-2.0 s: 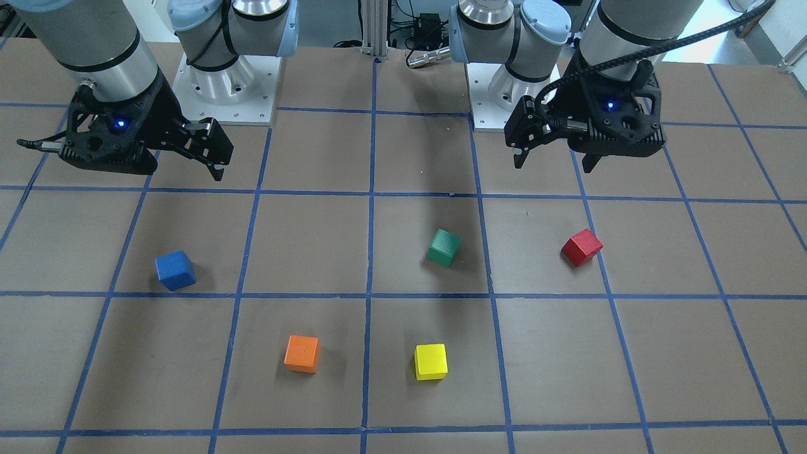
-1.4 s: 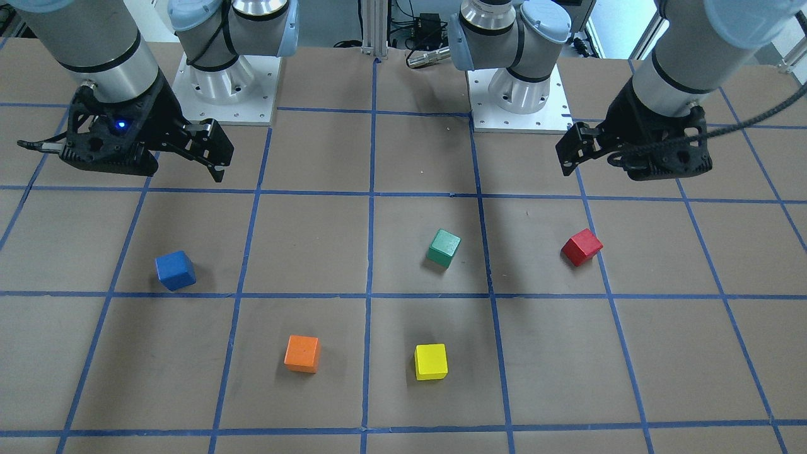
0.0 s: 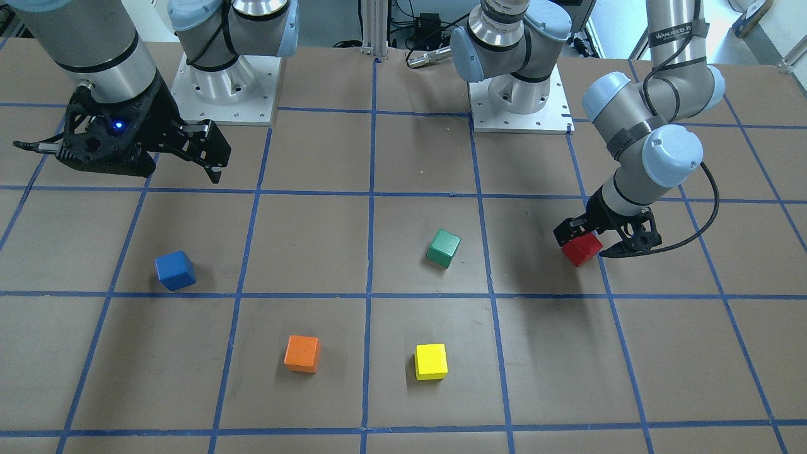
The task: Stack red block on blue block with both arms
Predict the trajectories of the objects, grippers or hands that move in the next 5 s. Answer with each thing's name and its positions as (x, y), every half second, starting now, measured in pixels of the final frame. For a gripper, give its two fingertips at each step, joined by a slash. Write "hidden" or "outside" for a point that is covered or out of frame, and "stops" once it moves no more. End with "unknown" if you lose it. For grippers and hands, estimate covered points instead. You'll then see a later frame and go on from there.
red block: (581, 247) (560, 257) (538, 267) (516, 277) (439, 290) (376, 301) stops
robot's left gripper: (595, 232)/(560, 242) (596, 242)/(570, 249) (601, 250)/(576, 254) (538, 271)/(509, 269) (443, 286)/(414, 282) (395, 296)/(366, 295) (392, 297)/(356, 296) (447, 287)/(396, 284) (571, 250)/(512, 246) (590, 203)/(526, 199) (580, 187)/(516, 183)
robot's right gripper: (217, 179)/(154, 174) (217, 179)/(154, 174) (216, 179)/(154, 174) (217, 179)/(155, 174) (217, 179)/(155, 174) (216, 179)/(154, 174) (217, 179)/(155, 174) (218, 180)/(156, 174) (226, 190)/(165, 185) (251, 228)/(192, 226) (324, 259)/(268, 257)

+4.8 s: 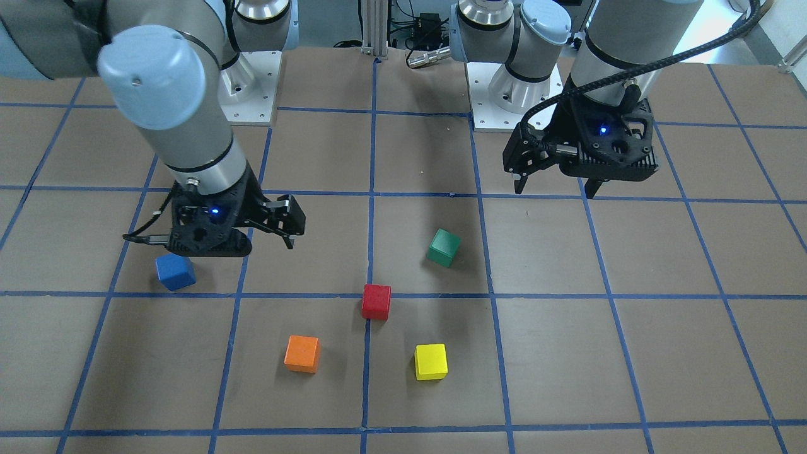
red block: (376, 301) (376, 301) (376, 301) (376, 301) (376, 301) (340, 291) (284, 284) (223, 281) (161, 279) (142, 274) (151, 268)
robot's right gripper: (286, 242)/(228, 242) (358, 274)/(305, 273) (392, 288)/(344, 290) (397, 299)/(353, 301) (390, 301)/(361, 302) (369, 289)/(340, 289) (264, 274)/(231, 274) (167, 269)/(132, 273) (147, 274)/(113, 282) (161, 270)/(128, 278) (170, 263)/(139, 271)

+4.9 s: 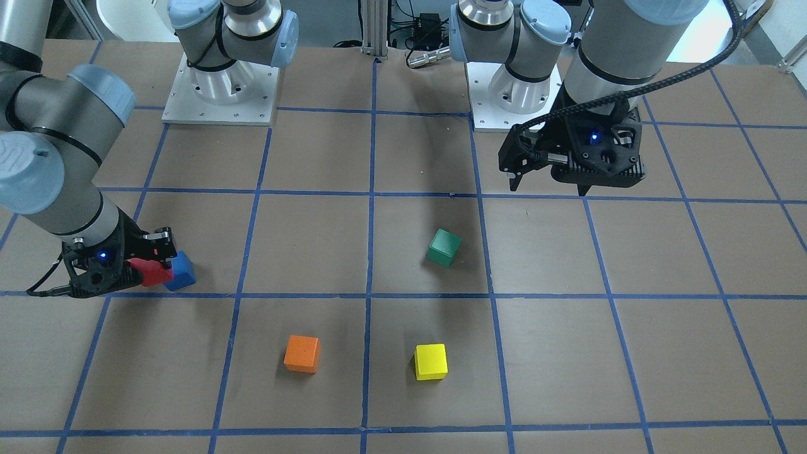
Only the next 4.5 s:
robot's right gripper: (169, 265)/(138, 273) (178, 257)/(149, 264) (179, 257)/(149, 265) (178, 263)/(148, 270) (178, 262)/(148, 269) (180, 254)/(128, 266) (158, 208)/(97, 217) (183, 170)/(117, 173) (230, 162)/(166, 166) (239, 158)/(176, 161)

